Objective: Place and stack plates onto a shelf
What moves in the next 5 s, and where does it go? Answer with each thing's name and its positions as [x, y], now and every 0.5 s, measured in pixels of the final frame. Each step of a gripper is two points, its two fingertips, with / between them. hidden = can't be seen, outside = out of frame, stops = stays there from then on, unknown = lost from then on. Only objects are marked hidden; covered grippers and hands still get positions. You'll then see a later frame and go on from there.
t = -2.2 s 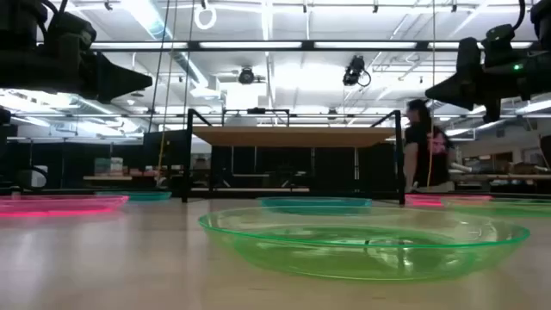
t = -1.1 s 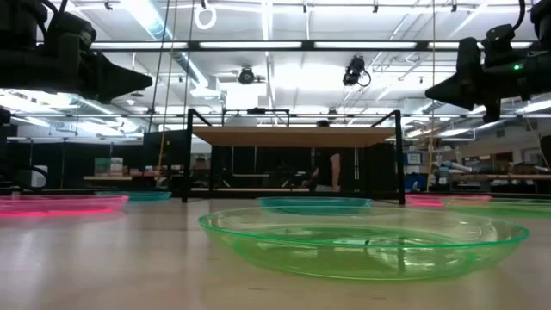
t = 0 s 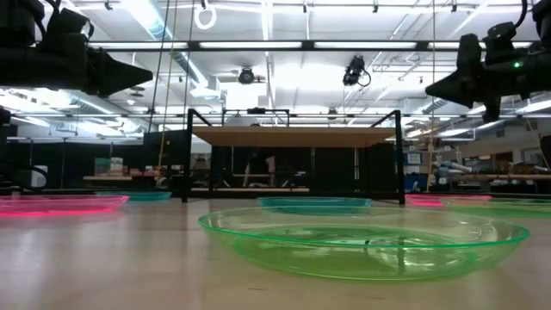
translucent green plate: [504, 208] [504, 208] [504, 208] [504, 208] [504, 208] [504, 208] [504, 208] [500, 200] [488, 183] [445, 138] [358, 69]
robot's right gripper: [425, 90]/[426, 92] [423, 74]/[424, 76] [399, 72]/[399, 73] [402, 72]/[402, 72] [448, 127]/[447, 128] [494, 191]/[495, 187] [482, 209]/[484, 203] [488, 216]/[489, 214] [486, 188]/[486, 187] [451, 119]/[451, 119] [351, 20]/[351, 20]

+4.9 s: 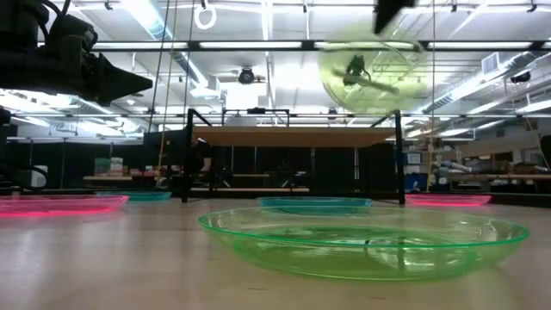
translucent green plate: [373, 69] [300, 68] [318, 97] [332, 121] hidden hidden hidden hidden hidden hidden hidden
robot's left gripper: [152, 85]/[151, 85] [152, 85]/[151, 85] [151, 84]/[151, 83] [151, 83]/[151, 83] [151, 84]/[151, 83] [152, 74]/[152, 74] [177, 66]/[177, 66] [230, 106]/[230, 106] [257, 154]/[251, 156] [266, 179]/[257, 185] [269, 184]/[261, 190]
robot's right gripper: [373, 32]/[373, 32] [308, 57]/[308, 57] [331, 117]/[330, 117] [339, 120]/[339, 119] [337, 122]/[336, 120] [337, 89]/[336, 89] [336, 89]/[336, 89] [380, 100]/[380, 100] [387, 103]/[387, 104] stops

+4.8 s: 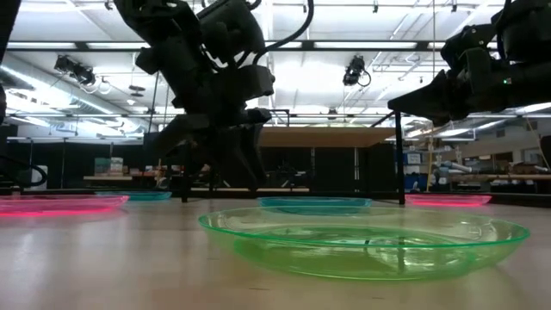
translucent blue plate: [314, 205] [314, 205] [309, 205] [306, 188] [311, 96] [319, 89] [327, 107] [333, 122] [333, 126] stops
robot's left gripper: [265, 183]/[257, 189] [267, 193]/[257, 201] [266, 205]/[260, 210] [277, 187]/[276, 188] [295, 86]/[294, 87] [318, 65]/[318, 65] [340, 105]/[340, 106] [333, 115]/[333, 116] [332, 112]/[333, 114] [345, 86]/[345, 86] [336, 83]/[337, 83]
robot's right gripper: [387, 105]/[386, 105] [386, 104]/[386, 104] [386, 102]/[386, 102] [386, 102]/[386, 102] [387, 104]/[387, 104] [386, 100]/[386, 100] [386, 97]/[386, 97] [386, 96]/[386, 96] [386, 96]/[386, 96] [386, 91]/[386, 91] [384, 90]/[384, 90]

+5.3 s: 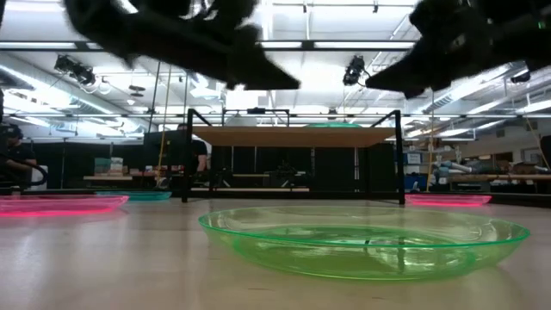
translucent green plate: [363, 242] [363, 242] [363, 242] [361, 239] [349, 227] [336, 214] [324, 147] [313, 65] [324, 115] [329, 121] [331, 127]
robot's left gripper: [296, 85]/[296, 85] [240, 102]/[240, 102] [229, 112]/[229, 112] [227, 111]/[227, 111] [222, 110]/[222, 110] [222, 110]/[222, 109] [222, 111]/[222, 111] [223, 111]/[223, 111] [226, 115]/[226, 115] stops
robot's right gripper: [364, 83]/[364, 83] [382, 105]/[380, 105] outside/[494, 110] outside/[481, 250] [460, 265]/[429, 245] [402, 231]/[400, 229] [348, 76]/[347, 75] [322, 58]/[321, 58] [325, 108]/[325, 107] [329, 117]/[329, 117] [330, 119]/[330, 118]

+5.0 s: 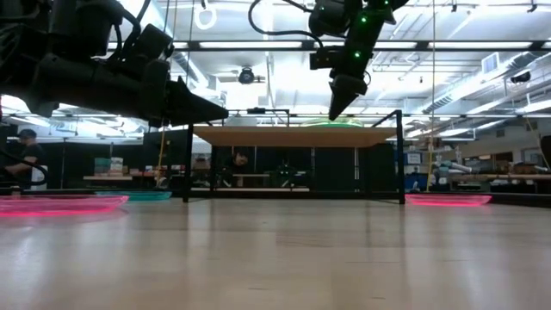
translucent blue plate: [332, 129] [332, 129] [332, 129] [332, 129] [332, 129] [333, 129] [334, 129] [334, 129] [336, 129] [338, 129] [344, 129]
translucent green plate: [331, 127] [332, 128] [332, 128] [332, 128] [332, 128] [333, 128] [334, 128] [334, 128] [336, 128] [338, 128] [344, 128]
wooden shelf with black frame: [294, 153] [294, 153] [294, 153] [294, 153] [295, 153] [295, 153] [296, 153] [297, 153] [298, 153] [300, 153] [306, 153]
robot's left gripper: [227, 114]/[227, 114] [227, 102]/[227, 102] [202, 80]/[202, 80] [140, 73]/[140, 73] [127, 128]/[126, 129] [117, 161]/[105, 167] [116, 175]/[106, 180] [117, 180]/[109, 185] [118, 189]/[110, 194] [119, 189]/[114, 193] [122, 196]/[116, 200]
robot's right gripper: [330, 119]/[330, 118] [316, 88]/[316, 87] [323, 73]/[323, 73] [343, 80]/[343, 80] [341, 79]/[341, 79] [341, 79]/[341, 79] [341, 77]/[341, 77] [340, 73]/[340, 73] [340, 72]/[340, 72] [340, 66]/[339, 66] [340, 66]/[340, 66]

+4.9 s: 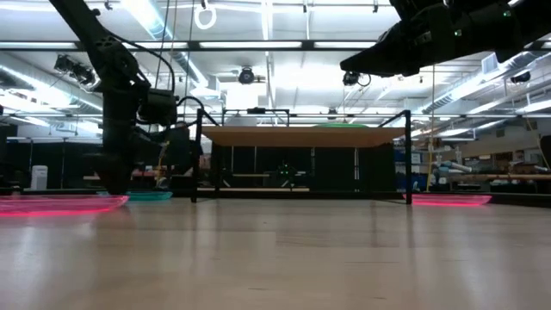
translucent blue plate: [340, 129] [347, 129] [350, 129] [352, 129] [352, 129] [351, 129] [344, 129] [340, 129] [340, 129] hidden hidden
translucent green plate: [340, 128] [347, 128] [350, 128] [352, 128] [352, 128] [351, 128] [344, 128] stops
translucent blue plate: [134, 196] [137, 196] [141, 185] [153, 143] [169, 84] [207, 37] [274, 53] [314, 83] [338, 115] [338, 123] [337, 126]
wooden shelf with black frame: [303, 153] [310, 153] [313, 153] [315, 153] [315, 153] [314, 153] [307, 153] [302, 153] stops
robot's left gripper: [121, 196]/[116, 200] [124, 195]/[123, 196] [126, 184]/[125, 185] [123, 147]/[122, 147] [137, 101]/[137, 102] [199, 34]/[199, 34] [262, 51]/[262, 51] [310, 85]/[310, 85] [322, 117]/[322, 117] [327, 111]/[326, 114] [323, 78]/[323, 78]
robot's right gripper: [340, 66]/[340, 66] [340, 66]/[340, 66] [340, 65]/[340, 66] [340, 59]/[340, 59] [381, 67]/[381, 67] [434, 103]/[434, 103] [410, 122]/[410, 122] [410, 99]/[411, 99] [411, 89]/[411, 89] [411, 87]/[411, 87] [395, 81]/[395, 81]

